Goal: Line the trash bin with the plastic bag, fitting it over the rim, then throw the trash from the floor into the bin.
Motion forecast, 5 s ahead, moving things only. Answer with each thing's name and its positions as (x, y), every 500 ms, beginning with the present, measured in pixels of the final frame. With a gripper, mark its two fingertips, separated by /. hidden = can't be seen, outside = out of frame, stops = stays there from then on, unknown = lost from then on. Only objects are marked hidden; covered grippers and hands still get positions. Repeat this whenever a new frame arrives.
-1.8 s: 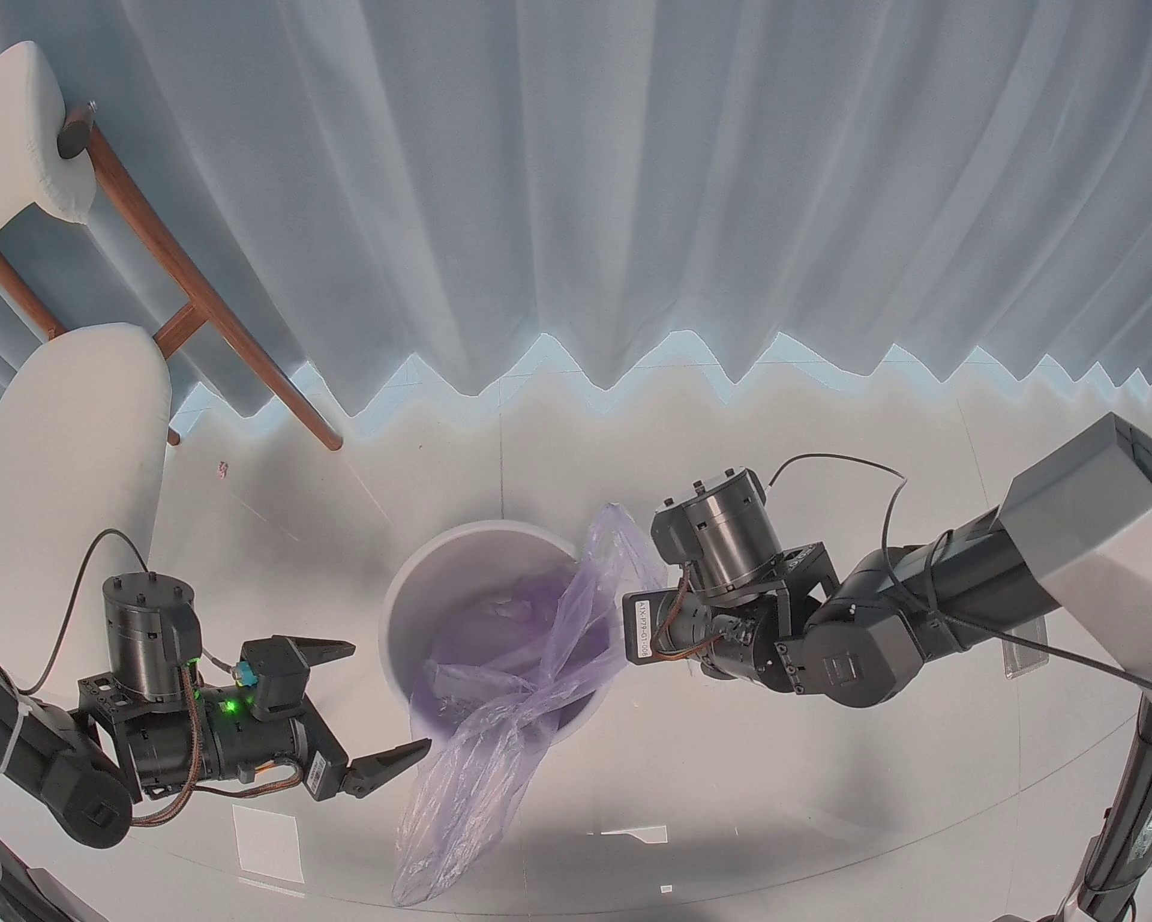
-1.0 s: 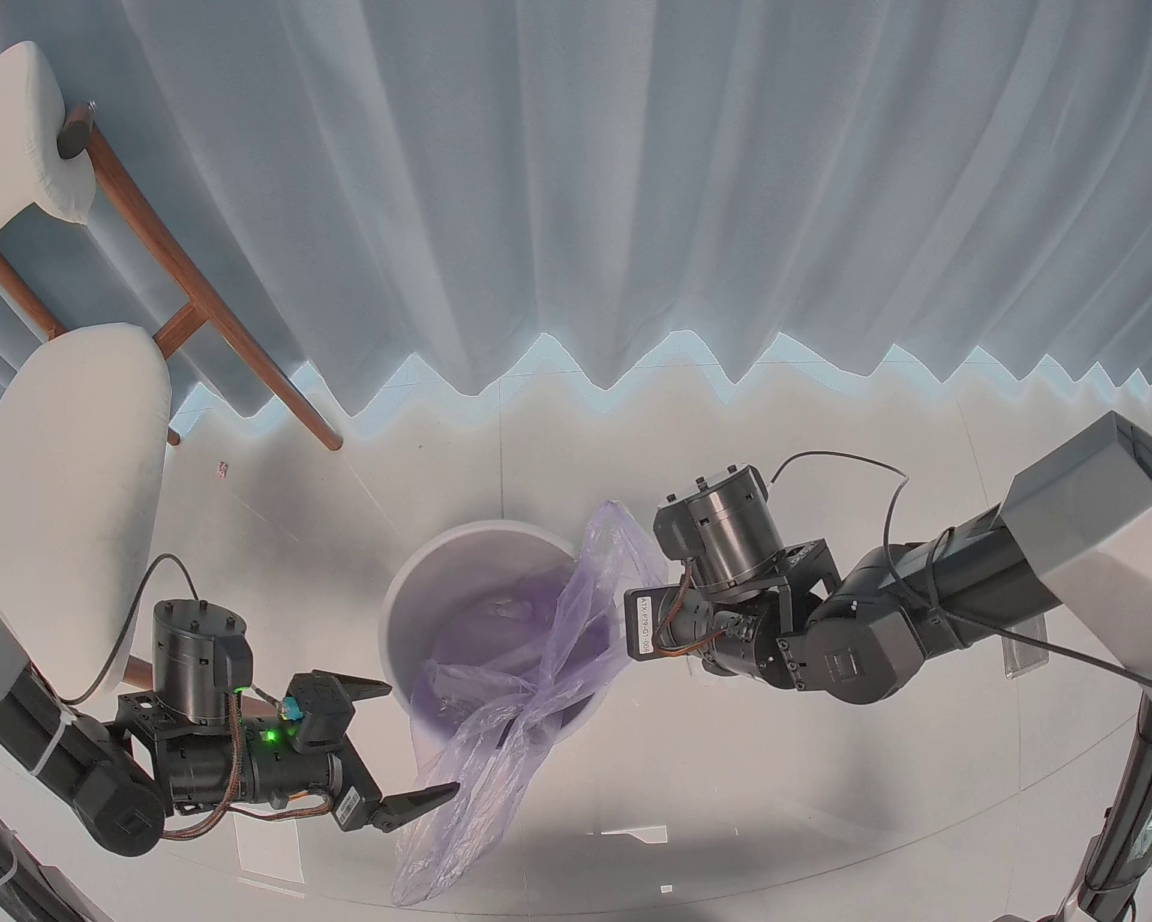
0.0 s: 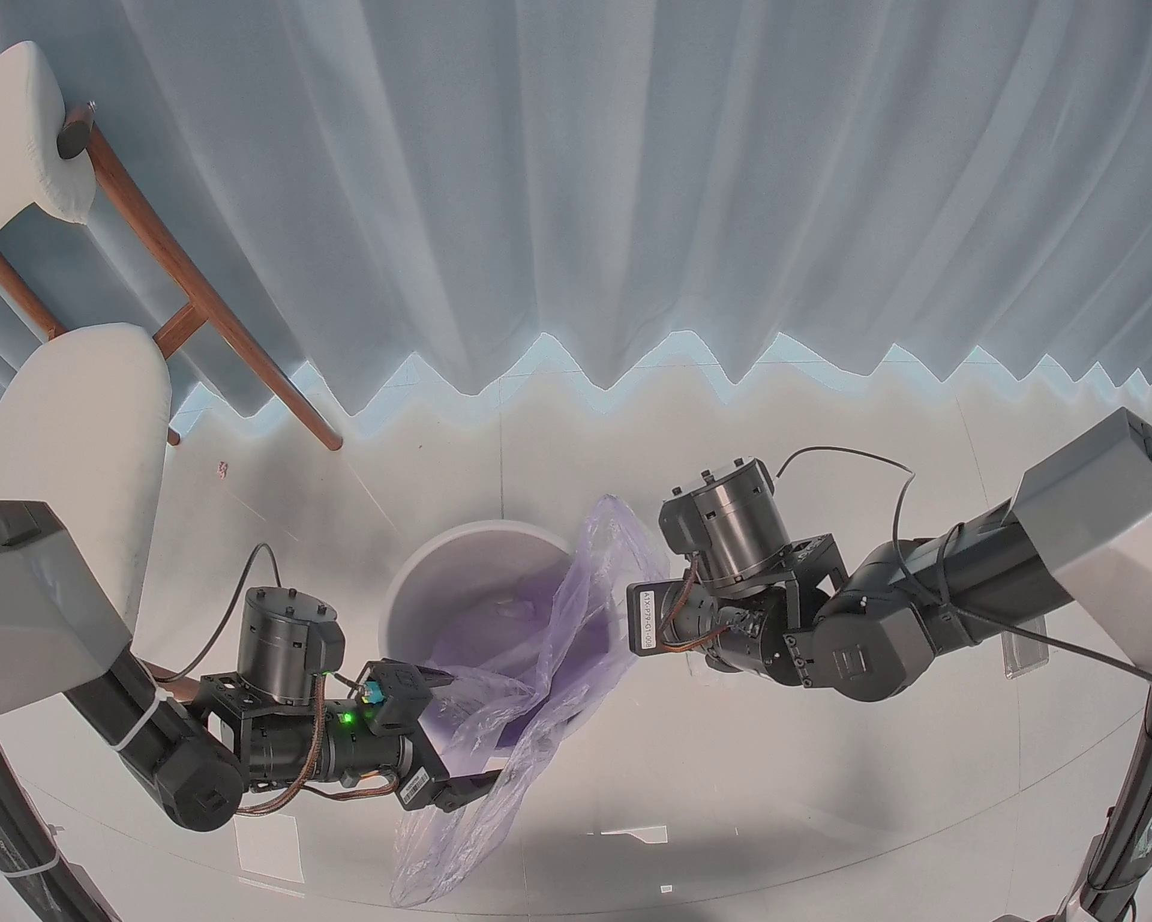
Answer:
purple plastic bag: (526, 690) (523, 690) (520, 690) (518, 697) (518, 706) (521, 714) (523, 721) (517, 712) (499, 670) (486, 606) (486, 572)
robot's left gripper: (451, 678)/(510, 767) (476, 705)/(493, 731) (448, 705)/(451, 709) (424, 686)/(427, 690) (403, 700)/(406, 704) (413, 697)/(417, 700) (415, 689)/(418, 692) (402, 690)/(406, 693) (401, 589)/(405, 591) (396, 543)/(400, 544) (381, 521)/(384, 521)
robot's right gripper: (653, 605)/(659, 605) (655, 606)/(661, 605) (664, 607)/(670, 606) (672, 617)/(678, 616) (675, 627)/(681, 626) (699, 643)/(705, 642) (709, 656)/(715, 655) (704, 658)/(710, 656) (676, 619)/(682, 618) (643, 538)/(648, 538) (642, 492)/(647, 492)

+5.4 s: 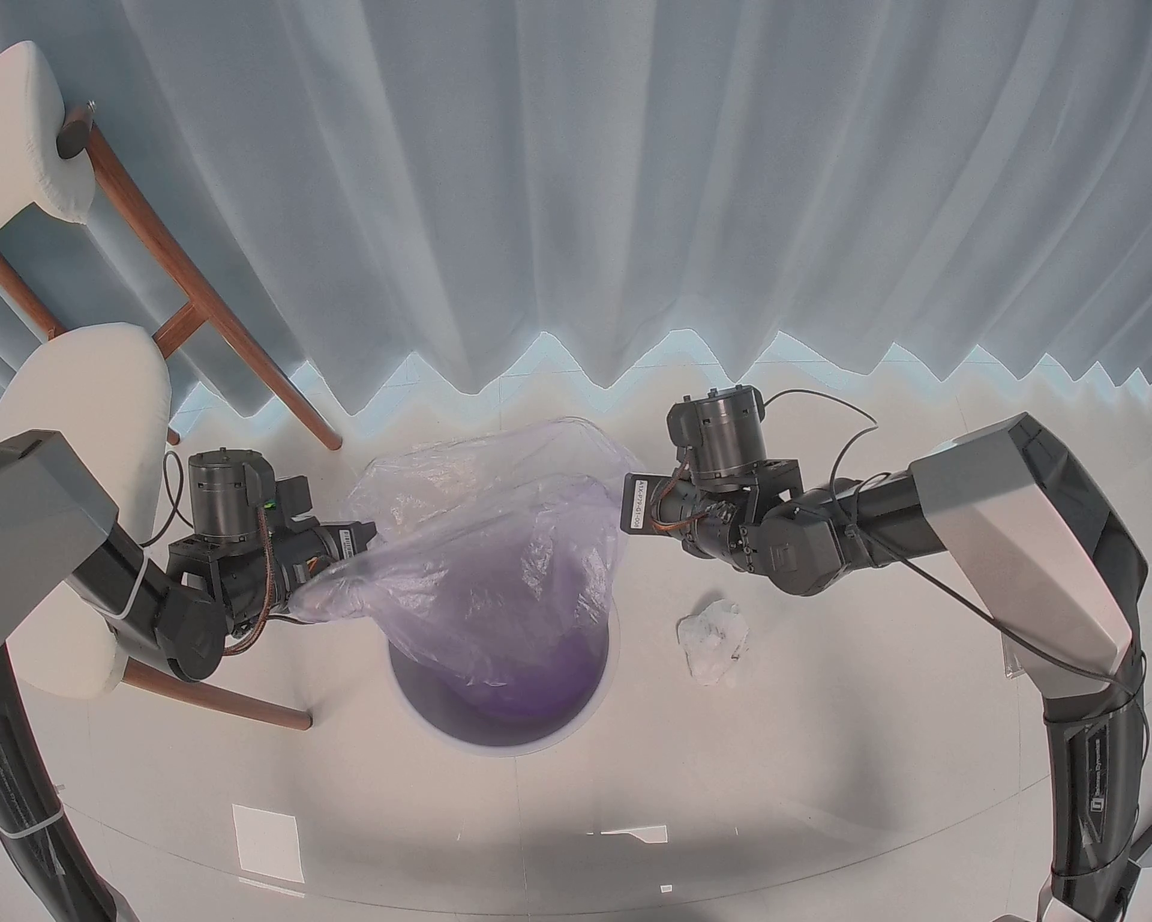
purple plastic bag: (493, 564) (497, 581) (497, 591) (493, 593) (489, 594) stops
robot's left gripper: (366, 525)/(370, 525) (344, 549)/(347, 548) (345, 568)/(349, 568) (334, 574)/(359, 574) (292, 568)/(364, 564) (259, 562)/(322, 528) (256, 613)/(310, 560) (279, 510)/(338, 481) (347, 467)/(416, 459) (398, 466)/(472, 476) (429, 505)/(504, 518)
robot's right gripper: (641, 499)/(645, 499) (652, 523)/(656, 523) (656, 538)/(660, 538) (657, 539)/(666, 540) (631, 531)/(715, 541) (654, 510)/(735, 544) (636, 524)/(719, 569) (623, 560)/(709, 599) (628, 578)/(717, 614) (630, 581)/(718, 617) (622, 588)/(712, 622)

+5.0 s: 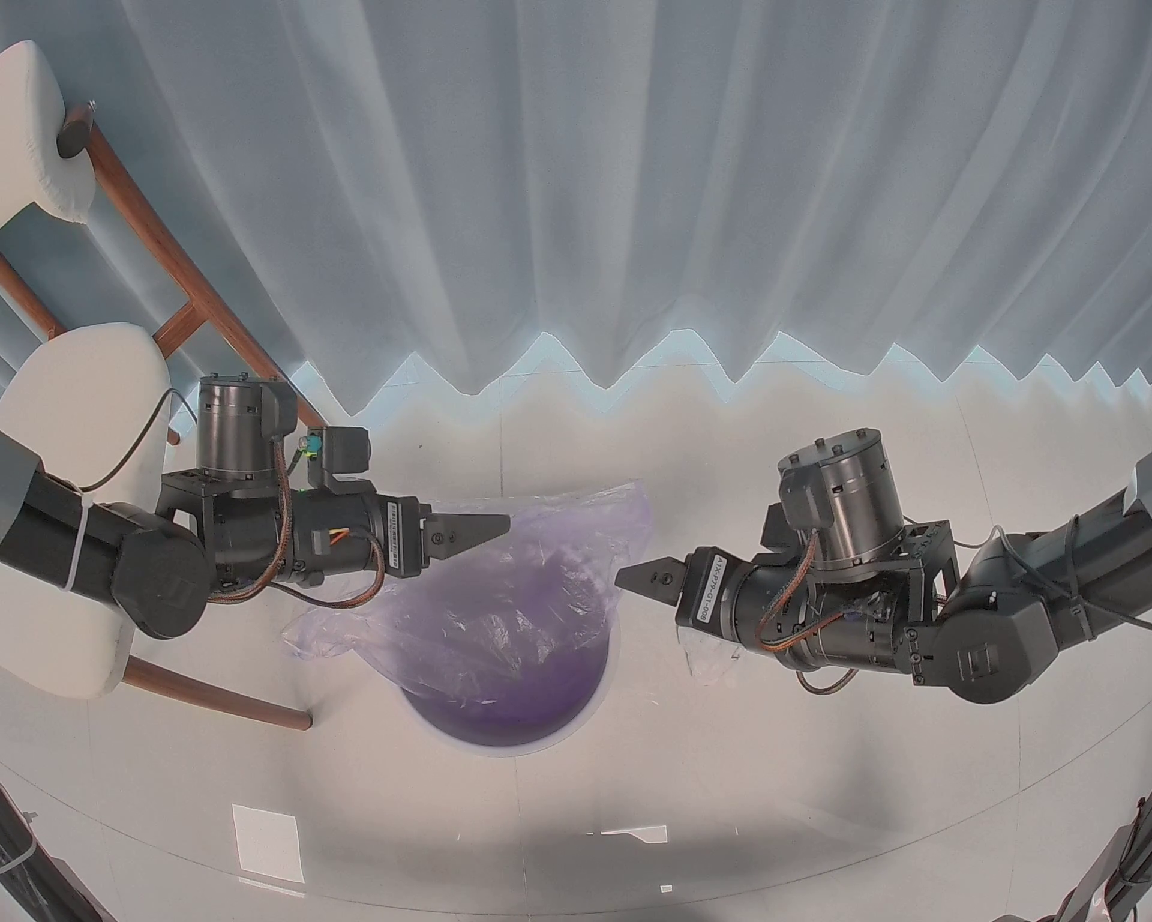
purple plastic bag: (484, 600) (484, 600) (484, 600) (484, 600) (489, 601) (491, 603) (491, 609) (490, 614) (489, 617) (488, 621) (486, 632)
robot's left gripper: (429, 505)/(504, 518) (419, 531)/(488, 554) (428, 566)/(499, 592) (456, 591)/(462, 594) (476, 648)/(480, 650) (508, 701)/(512, 705) (533, 739)/(536, 743) (524, 763)/(528, 767) (528, 770)/(532, 774) (529, 770)/(532, 775) (519, 787)/(523, 791)
robot's right gripper: (622, 588)/(712, 622) (624, 594)/(715, 627) (627, 591)/(717, 625) (633, 594)/(723, 628) (646, 610)/(737, 641) (664, 626)/(754, 654) (606, 669)/(710, 685) (554, 646)/(664, 664) (534, 644)/(641, 662) (548, 657)/(625, 669) (614, 683)/(621, 683)

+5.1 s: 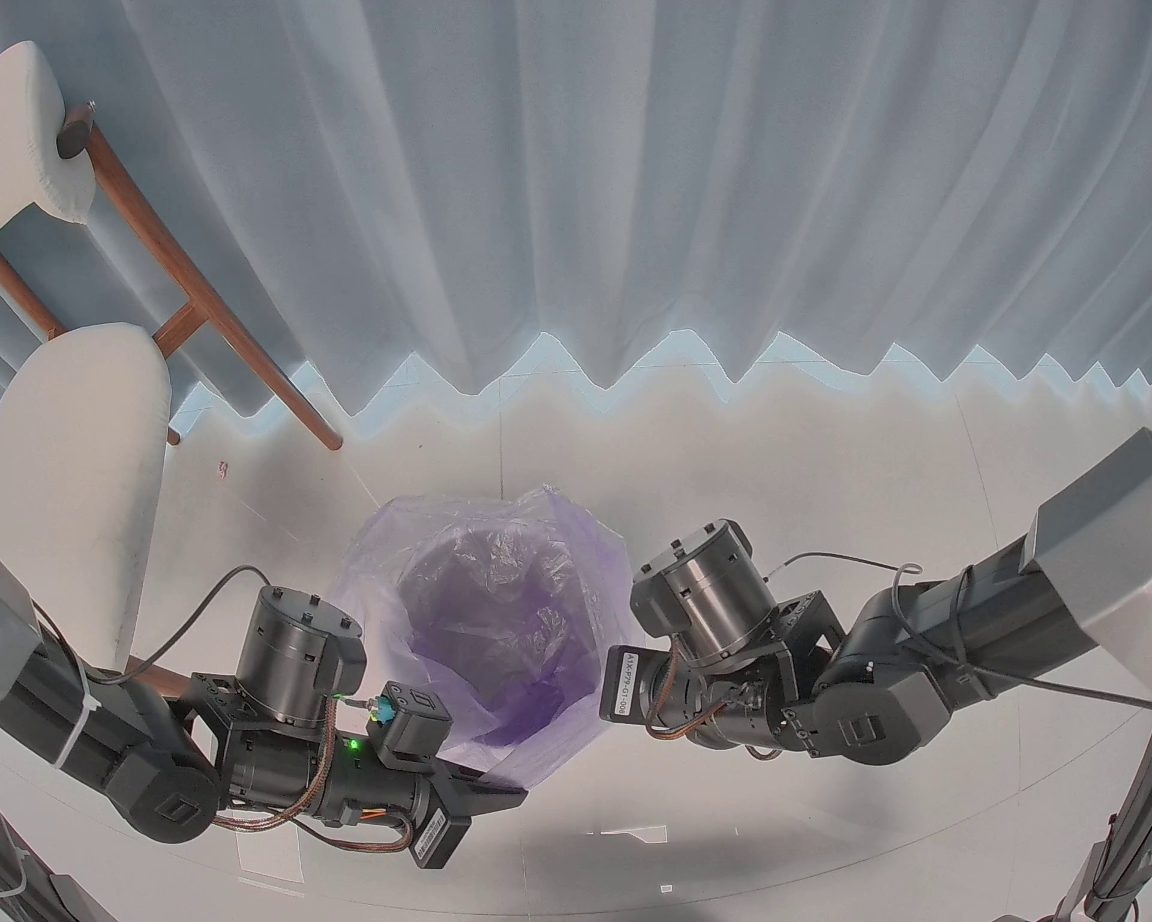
purple plastic bag: (486, 634) (488, 643) (482, 637) (481, 636) (473, 636) (473, 636) (478, 638) (488, 656) (494, 673) (498, 665) (500, 652)
robot's left gripper: (519, 789)/(523, 793) (513, 798)/(532, 825) (483, 742)/(553, 828) (399, 650)/(497, 680) (288, 700)/(375, 690) (276, 711)/(354, 678) (333, 687)/(362, 673) (348, 739)/(353, 739) (351, 771)/(355, 771) (365, 745)/(370, 745) (373, 721)/(377, 721)
robot's right gripper: (622, 690)/(629, 691) (632, 691)/(639, 691) (635, 696)/(642, 696) (636, 697)/(643, 697) (640, 697)/(646, 698) (640, 698)/(646, 699) (644, 702)/(650, 702) (668, 713)/(674, 713) (663, 743)/(669, 744) (651, 748)/(656, 749) (647, 745)/(652, 746)

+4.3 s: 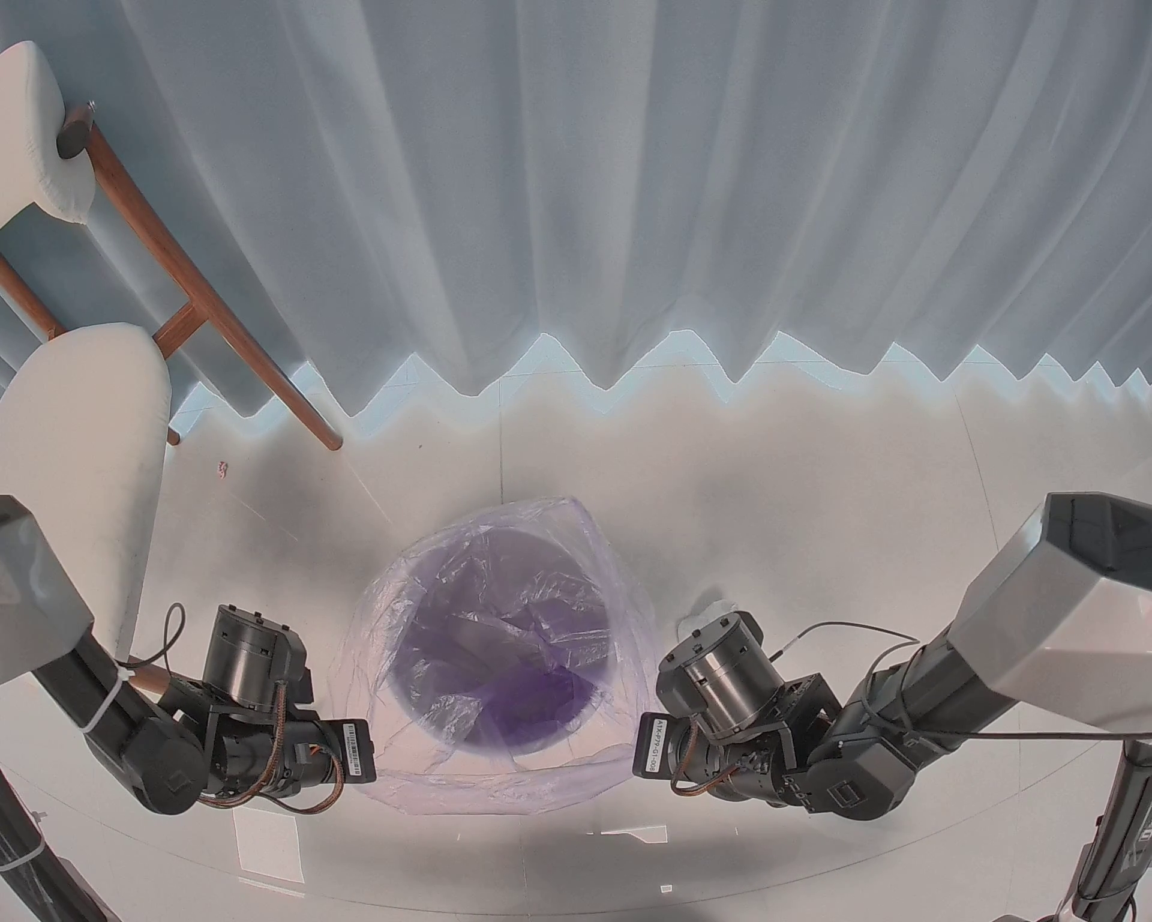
purple plastic bag: (497, 670) (499, 657) (500, 645) (499, 643) (499, 654) (502, 668) (502, 658) (501, 648) stops
robot's left gripper: (366, 746)/(370, 746) (371, 735)/(375, 735) (372, 705)/(376, 705) (366, 694)/(370, 695) (368, 719)/(371, 720) (372, 724)/(376, 726) (357, 719)/(361, 721) (365, 684)/(368, 686) (336, 666)/(401, 695) (323, 660)/(396, 696) (308, 629)/(386, 673)
robot's right gripper: (654, 746)/(660, 747) (646, 750)/(652, 751) (651, 728)/(656, 728) (658, 731)/(663, 732) (646, 737)/(651, 738) (645, 757)/(650, 757) (647, 759)/(652, 759) (649, 728)/(654, 728) (617, 717)/(686, 723) (626, 721)/(714, 726) (638, 708)/(730, 714)

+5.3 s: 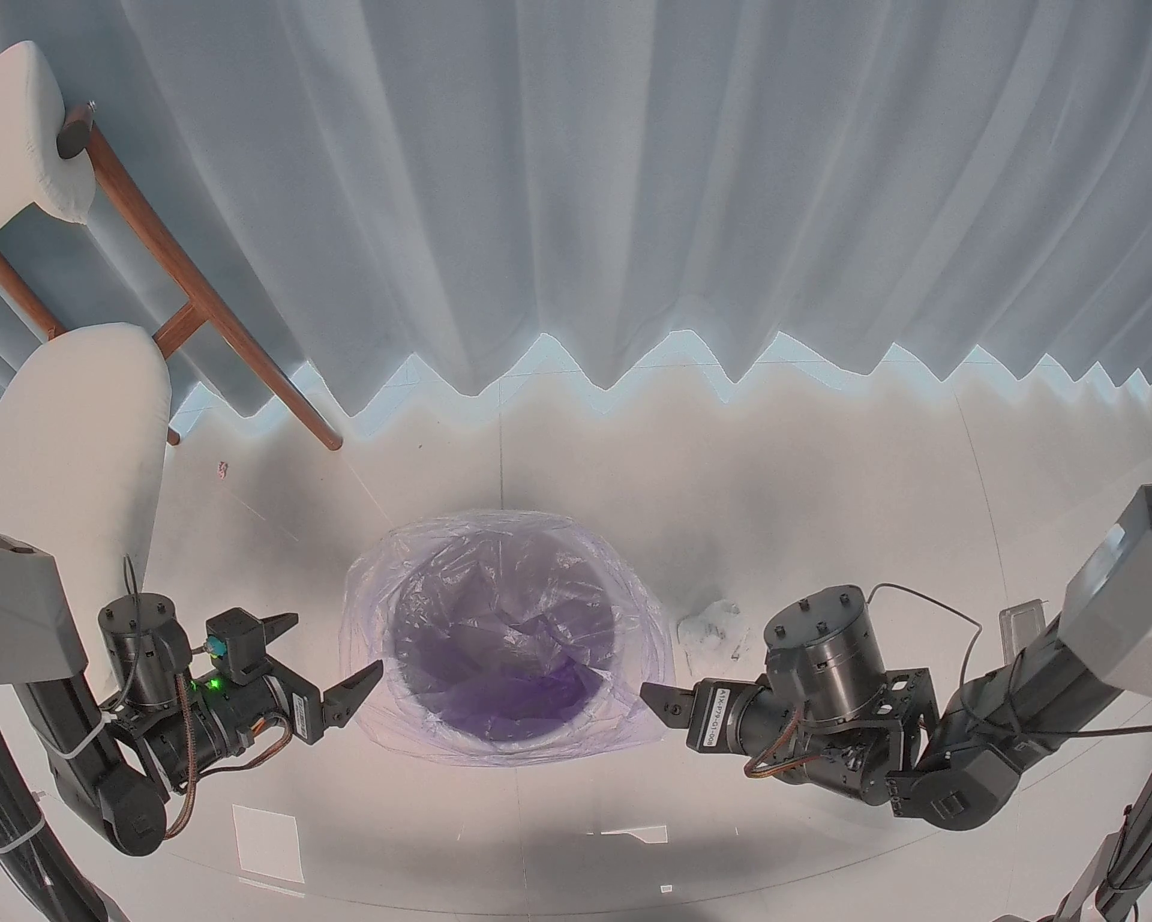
purple plastic bag: (504, 641) (504, 645) (505, 669) (506, 696) (506, 697) (506, 697) (509, 693) (511, 686) stops
robot's left gripper: (296, 618)/(376, 664) (271, 557)/(355, 610) (252, 521)/(338, 567) (288, 566)/(371, 621) (337, 563)/(418, 621) (348, 563)/(426, 619) (307, 516)/(389, 566) (250, 551)/(331, 604) (240, 575)/(311, 603) (237, 595)/(306, 632) (229, 597)/(299, 632)
robot's right gripper: (647, 696)/(740, 703) (673, 669)/(766, 674) (683, 660)/(777, 658) (656, 656)/(753, 633) (598, 645)/(693, 615) (569, 635)/(659, 609) (607, 593)/(612, 592) (616, 555)/(620, 554) (605, 547)/(609, 547) (612, 543)/(616, 543) (609, 557)/(612, 558)

